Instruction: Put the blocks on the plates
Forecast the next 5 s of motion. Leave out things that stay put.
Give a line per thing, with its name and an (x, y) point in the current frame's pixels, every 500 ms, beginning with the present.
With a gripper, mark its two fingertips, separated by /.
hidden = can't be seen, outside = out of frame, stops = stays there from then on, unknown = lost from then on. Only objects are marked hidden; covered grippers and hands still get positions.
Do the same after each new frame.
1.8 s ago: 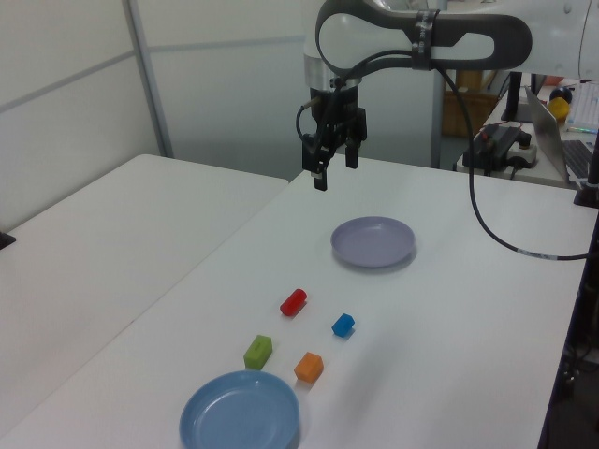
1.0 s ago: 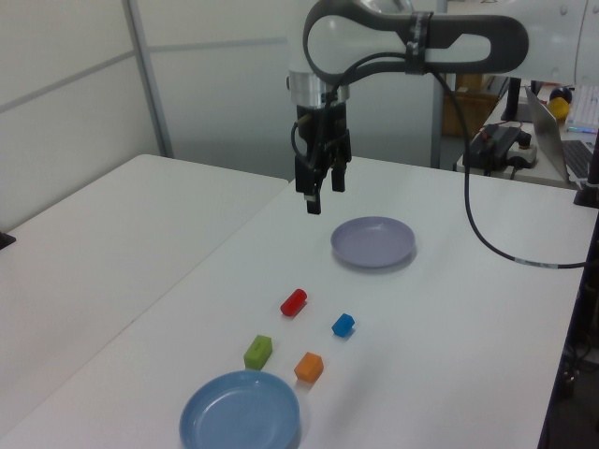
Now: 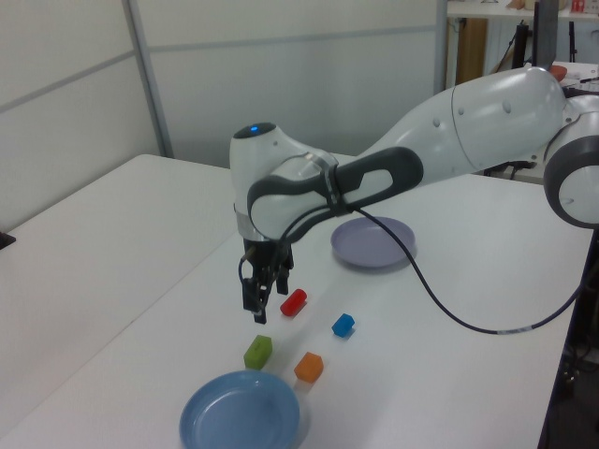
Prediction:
green rectangular block: (258, 353) (258, 353) (258, 353) (258, 353) (255, 342) (244, 370) (238, 398) (237, 407) stops
gripper: (283, 294)/(262, 320) (282, 319)/(262, 350) (275, 331)/(254, 361) (272, 340)/(252, 366) (270, 336)/(253, 356) (257, 356)/(239, 379) (246, 384)/(229, 412) (251, 368)/(227, 408) (287, 305)/(266, 336) (319, 329)/(301, 361) (324, 343)/(309, 376)

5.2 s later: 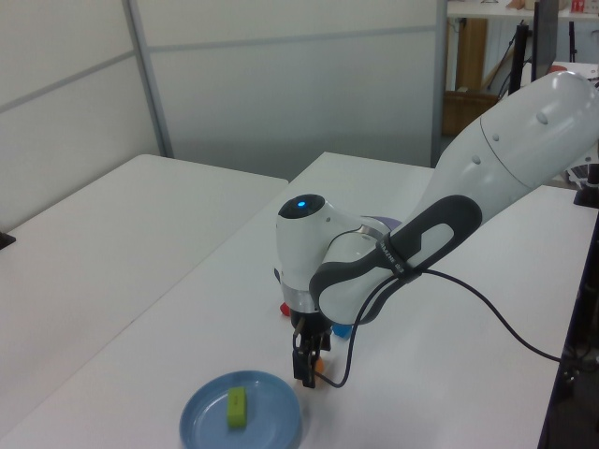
orange block: (309, 368) (310, 367) (295, 342) (271, 394) (271, 410) stops
red cylinder block: (294, 302) (294, 302) (294, 302) hidden hidden (294, 302) (294, 302) (294, 302) (292, 298) (320, 253) (354, 236)
gripper: (324, 350)/(310, 384) (318, 361)/(309, 381) (304, 338)/(294, 357) (280, 381)/(271, 406) (273, 388)/(259, 423) (281, 323)/(260, 359) (321, 274)/(300, 298) (307, 295)/(286, 320) (294, 297)/(279, 313) (321, 248)/(306, 263) (363, 230)/(350, 242)

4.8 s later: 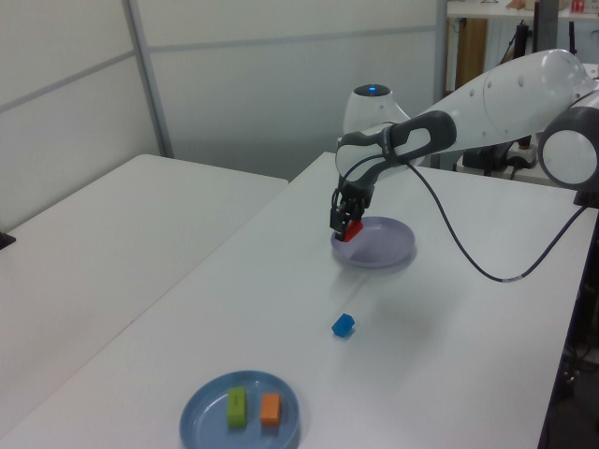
red cylinder block: (351, 231) (360, 246) (360, 249) (360, 249) (360, 249) (360, 249) (360, 249) (355, 249) (347, 243) stops
small blue block: (343, 326) (343, 326) (343, 326) (343, 326) (343, 326) (344, 322) (356, 262) (368, 245) stops
gripper: (353, 227)/(339, 239) (365, 234)/(350, 248) (367, 238)/(348, 255) (355, 289)/(335, 311) (356, 310)/(341, 329) (350, 321)/(342, 332) (356, 260)/(347, 269) (377, 243)/(368, 251) (378, 237)/(366, 249) (365, 223)/(343, 243) (333, 246)/(305, 269)

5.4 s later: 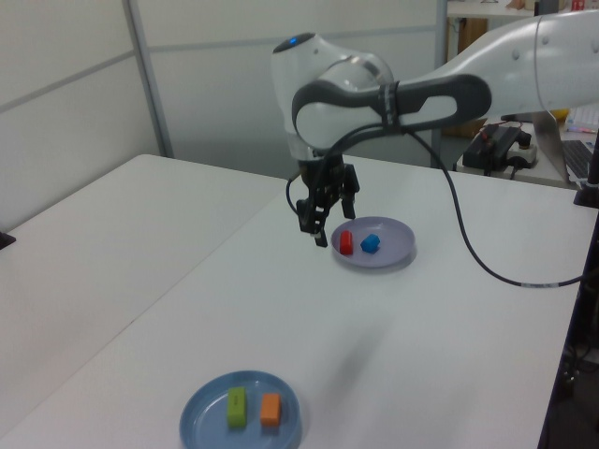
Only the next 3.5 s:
gripper: (349, 218)/(324, 244) (348, 189)/(321, 213) (349, 182)/(321, 206) (353, 170)/(322, 192) (356, 170)/(331, 193) (355, 172)/(332, 194) stops

